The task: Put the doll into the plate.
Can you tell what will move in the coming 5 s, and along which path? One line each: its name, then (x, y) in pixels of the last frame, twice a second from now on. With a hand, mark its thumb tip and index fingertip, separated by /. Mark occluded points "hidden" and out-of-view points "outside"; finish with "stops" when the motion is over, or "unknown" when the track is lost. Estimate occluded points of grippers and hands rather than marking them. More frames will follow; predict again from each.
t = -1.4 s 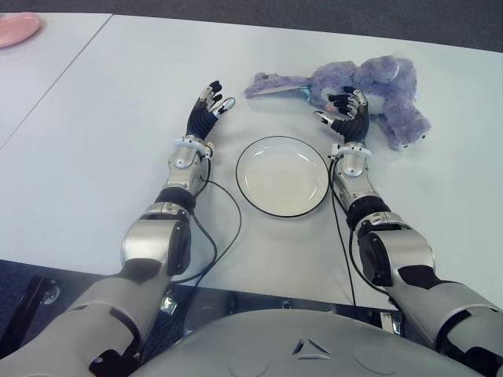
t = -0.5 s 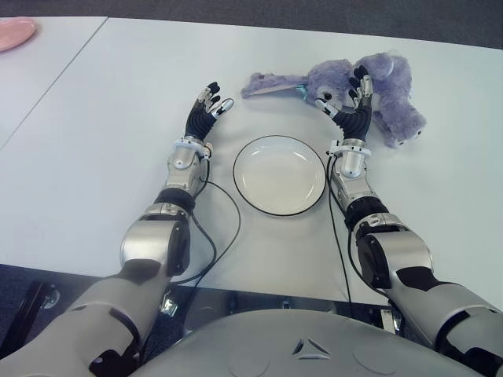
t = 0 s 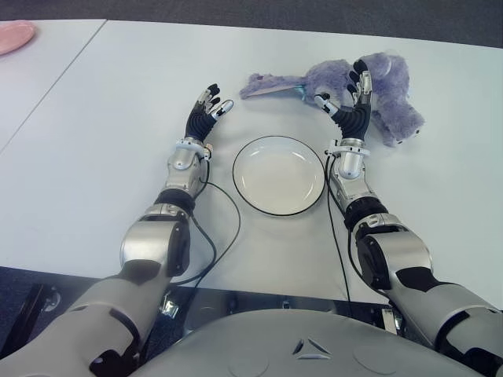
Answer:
purple plush rabbit doll: (350, 91) (352, 85) (354, 79) (356, 73) (353, 67) (351, 60) (350, 60) (352, 62) (354, 65) (356, 69) (357, 72)
white plate with dark rim: (279, 175) (281, 173) (282, 170) (284, 167) (283, 163) (283, 159) (283, 159) (283, 161) (284, 163) stops
left robot hand: (232, 103)/(216, 88) (233, 99)/(217, 84) (234, 96)/(217, 80) (234, 92)/(217, 76) stops
right robot hand: (316, 97)/(359, 61) (314, 93)/(358, 52) (311, 90)/(357, 43) (312, 84)/(359, 33) (321, 71)/(372, 16) (331, 59)/(386, 0) (340, 37)/(405, 0) (341, 30)/(409, 0) (342, 34)/(406, 0) (349, 57)/(401, 4) (356, 74)/(401, 14)

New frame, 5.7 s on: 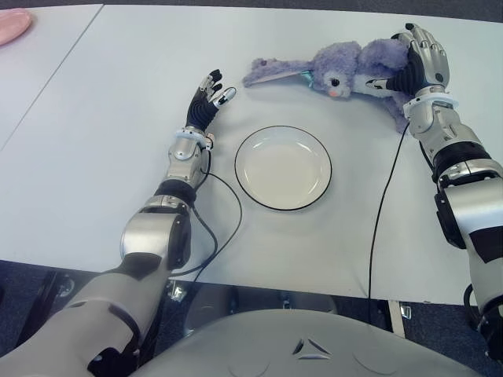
purple plush rabbit doll: (359, 74) (360, 75) (362, 76) (358, 80) (354, 87) (354, 91) (349, 92) (342, 90) (334, 88) (332, 75) (331, 69)
left robot hand: (234, 90)/(219, 75) (233, 89)/(220, 75) (233, 87)/(222, 75) (231, 90)/(222, 79) (230, 93)/(221, 83) (229, 94)/(219, 84) (225, 92)/(216, 83) (223, 89)/(214, 79) (223, 85)/(214, 75) stops
right robot hand: (367, 83)/(406, 26) (372, 90)/(409, 36) (376, 97)/(411, 46) (375, 98)/(406, 60) (377, 100)/(405, 72) (379, 99)/(407, 76) (379, 97)/(408, 76) (374, 93)/(406, 70) (367, 91)/(402, 68) (370, 75)/(409, 51) (373, 65)/(417, 38)

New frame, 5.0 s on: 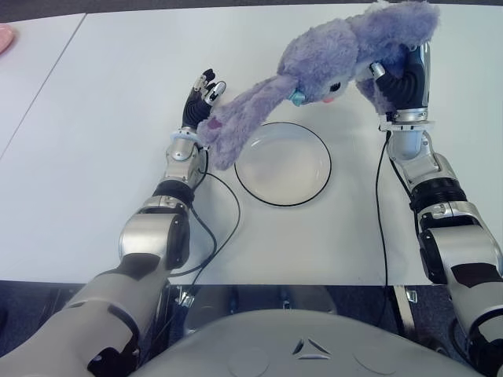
purple plush rabbit doll: (331, 69) (324, 69) (304, 87) (275, 119) (262, 133) (249, 147) (244, 153) (242, 157) (242, 163) (246, 179) (247, 189)
white plate with dark rim: (283, 164) (283, 163) (284, 163) (284, 165) (285, 169) (285, 172) (286, 175) (286, 176) (288, 177) stops
left robot hand: (223, 83)/(213, 74) (224, 84)/(213, 74) (225, 85)/(214, 75) (227, 86)/(216, 76) (228, 87)/(217, 76) (229, 87)/(218, 77) (229, 88)/(218, 78) (231, 89)/(220, 79) stops
right robot hand: (373, 65)/(417, 38) (370, 62)/(415, 35) (351, 76)/(394, 46) (325, 101)/(360, 67) (314, 110)/(343, 72) (304, 118)/(328, 80) (298, 125)/(319, 87) (294, 129)/(314, 92) (297, 136)/(316, 96) (312, 151)/(323, 108) (317, 158)/(316, 112)

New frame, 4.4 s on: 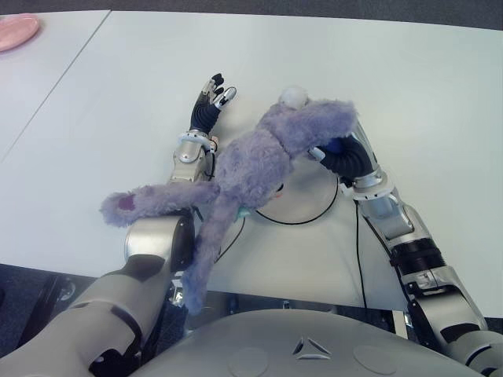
purple plush rabbit doll: (246, 177) (247, 187) (248, 196) (236, 203) (228, 207) (228, 207) (229, 204) (231, 199) (251, 174) (261, 167) (266, 165)
white plate with dark rim: (291, 181) (290, 179) (289, 177) (290, 178) (290, 179) (289, 180) (291, 180) (293, 179) (309, 165) (318, 156) (323, 151)
right robot hand: (310, 150)/(324, 107) (316, 157)/(318, 111) (321, 163)/(311, 115) (310, 173)/(300, 124) (301, 182)/(293, 127) (296, 188)/(294, 117) (293, 190)/(294, 114) (295, 184)/(295, 113) (310, 160)/(315, 94) (318, 150)/(326, 79) (324, 144)/(333, 67)

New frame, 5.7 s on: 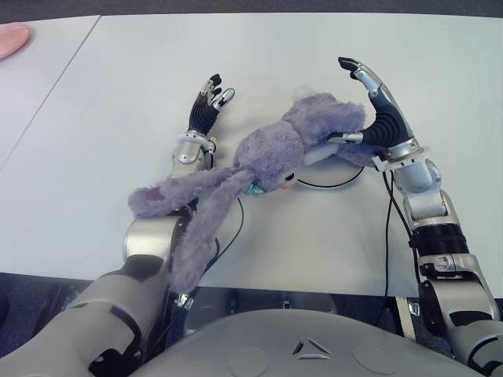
purple plush rabbit doll: (266, 163) (284, 155) (287, 158) (287, 159) (287, 160) (287, 161) (287, 161) (287, 161) (285, 162) (277, 163) (268, 163)
white plate with dark rim: (321, 148) (327, 137) (327, 133) (327, 134) (328, 135) (329, 137) (329, 137) (327, 137) (325, 138) (316, 137) (305, 135)
left robot hand: (233, 90)/(219, 79) (233, 90)/(219, 78) (233, 89)/(219, 78) (233, 89)/(219, 78) (233, 89)/(219, 78) (233, 89)/(220, 78) (233, 89)/(220, 78) (232, 90)/(219, 79) (230, 91)/(218, 80) (225, 94)/(212, 83) (219, 96)/(205, 87)
right robot hand: (328, 138)/(339, 59) (355, 97)/(364, 46) (384, 64)/(398, 17) (389, 60)/(408, 15) (394, 60)/(417, 16) (388, 82)/(413, 43) (396, 98)/(417, 70) (404, 105)/(426, 82) (399, 107)/(426, 85) (377, 114)/(396, 87) (352, 123)/(360, 87)

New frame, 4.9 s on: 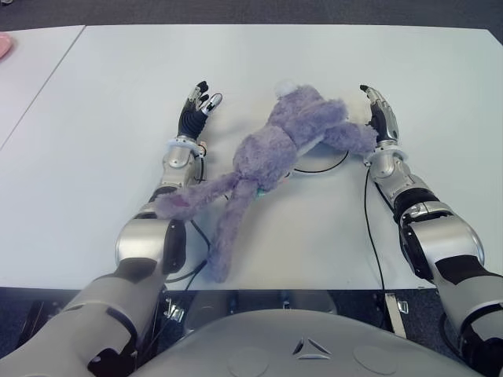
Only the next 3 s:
purple plush rabbit doll: (269, 163) (263, 163) (258, 163) (256, 162) (256, 163) (254, 161) (252, 160)
white plate with dark rim: (307, 135) (301, 137) (296, 137) stops
right robot hand: (354, 122)/(361, 87) (346, 126)/(359, 86) (334, 117)/(363, 91) (339, 105)/(365, 90) (346, 104)/(371, 90) (335, 105)/(363, 87) (328, 109)/(359, 87)

